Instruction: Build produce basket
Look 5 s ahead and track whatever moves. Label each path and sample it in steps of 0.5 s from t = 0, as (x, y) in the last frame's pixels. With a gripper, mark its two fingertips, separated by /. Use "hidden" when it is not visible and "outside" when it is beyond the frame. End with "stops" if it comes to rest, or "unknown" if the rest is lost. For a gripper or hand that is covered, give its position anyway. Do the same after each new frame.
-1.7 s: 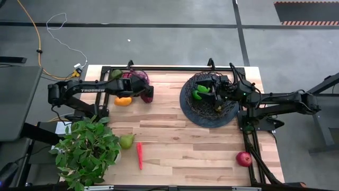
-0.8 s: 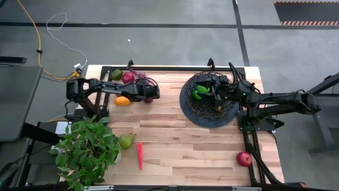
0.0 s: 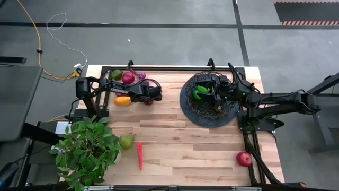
red onion: (148, 98) (150, 96) (151, 94) (149, 93) (149, 92) (162, 92) (185, 92) (200, 95) (203, 98) (203, 98) (208, 103)
robot's left gripper: (143, 96)/(153, 95) (158, 86)/(167, 89) (161, 85)/(161, 94) (153, 85)/(153, 94) (153, 85)/(153, 94) (162, 84)/(164, 93) (194, 86)/(197, 95) (205, 89)/(211, 97) (203, 91)/(209, 99) (203, 91)/(209, 99) (202, 88)/(208, 97)
robot's right gripper: (197, 93)/(196, 84) (197, 91)/(196, 83) (197, 92)/(196, 83) (197, 92)/(196, 82) (197, 92)/(196, 82) (202, 88)/(200, 77) (212, 82)/(208, 70) stops

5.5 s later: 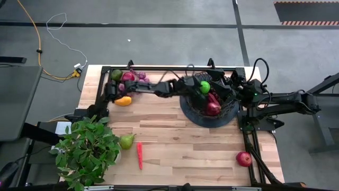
robot's left gripper: (202, 85)/(208, 94) (187, 70)/(192, 83) (173, 80)/(175, 93) (149, 87)/(148, 99) (145, 84)/(144, 97) (145, 81)/(146, 92) (122, 92)/(131, 101) (119, 95)/(127, 104) (120, 97)/(127, 106) (122, 98)/(128, 106) (121, 101)/(125, 107)
robot's right gripper: (212, 82)/(207, 71) (211, 82)/(207, 71) (209, 83)/(206, 71) (197, 93)/(197, 80) (194, 97)/(195, 83) stops

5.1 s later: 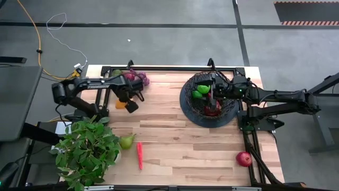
orange mango: (123, 103) (148, 86) (162, 88) (166, 90) (168, 91) (169, 92) (169, 93) (169, 93) (173, 92) (192, 88) (200, 88)
robot's left gripper: (124, 101)/(129, 107) (151, 83)/(154, 89) (165, 85)/(167, 92) (171, 85)/(171, 92) (172, 89)/(173, 96) (173, 91)/(173, 98) (173, 90)/(173, 98) (172, 89)/(173, 96) (171, 88)/(169, 98) (154, 78)/(155, 89) (153, 81)/(154, 91)
robot's right gripper: (194, 97)/(195, 84) (194, 97)/(195, 84) (195, 96)/(195, 83) (190, 97)/(191, 85) (172, 102)/(173, 90) (166, 104)/(167, 91) (166, 101)/(167, 94) (167, 101)/(167, 94) (170, 99)/(170, 91) (189, 95)/(190, 88) (199, 94)/(201, 89)

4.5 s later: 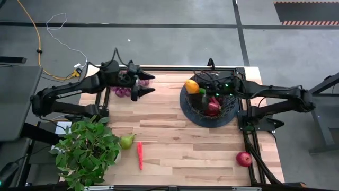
orange mango: (192, 88) (200, 88) (203, 89) (202, 93) (201, 97) (201, 98) (200, 98) (201, 101) stops
robot's right gripper: (189, 95)/(190, 88) (199, 94)/(201, 89) (199, 95)/(200, 90) (204, 105)/(206, 97) (205, 103)/(203, 96) (207, 103)/(205, 96) (206, 101)/(204, 94) (206, 103)/(203, 95) (210, 99)/(206, 89) (202, 92)/(204, 82) (207, 80)/(205, 73)

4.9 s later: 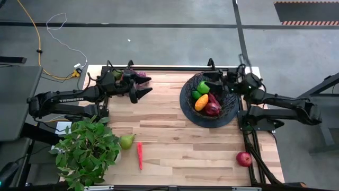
green pear: (126, 141) (126, 141) (126, 141) (126, 141) (126, 141) (126, 141) (126, 141) (126, 142) (127, 141) (128, 138) (131, 134)
robot's left gripper: (151, 79)/(152, 88) (144, 78)/(143, 88) (144, 78)/(143, 87) (145, 83)/(146, 90) (133, 116)/(139, 125) (129, 127)/(136, 137) (130, 128)/(136, 136) (133, 130)/(136, 135) (135, 132)/(135, 133) (134, 131)/(134, 131) (137, 123)/(137, 123)
robot's right gripper: (205, 83)/(203, 75) (205, 82)/(203, 75) (204, 89)/(202, 79) (204, 88)/(203, 78) (202, 89)/(201, 80) stops

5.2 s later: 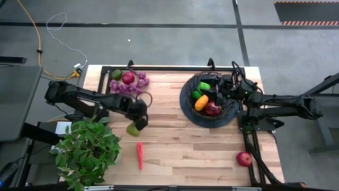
green pear: (134, 128) (149, 109) (155, 100) (155, 101) (157, 102) (161, 103) (166, 104) (167, 103) (168, 102) (173, 103) (177, 103)
robot's left gripper: (140, 117)/(140, 117) (158, 93)/(158, 93) (159, 85)/(159, 85) (156, 86)/(156, 86) (157, 89)/(157, 89) (163, 92)/(163, 92) (169, 91)/(169, 91) (170, 91)/(170, 91) (171, 89)/(171, 89) (175, 90)/(175, 90) (186, 90)/(186, 90)
robot's right gripper: (200, 89)/(200, 81) (201, 88)/(201, 79) (202, 90)/(201, 81) (202, 95)/(200, 86) (200, 105)/(198, 94) (191, 105)/(190, 95) (179, 104)/(180, 96) (179, 102)/(180, 95) (179, 105)/(180, 98) (181, 110)/(179, 100) (180, 110)/(179, 100)

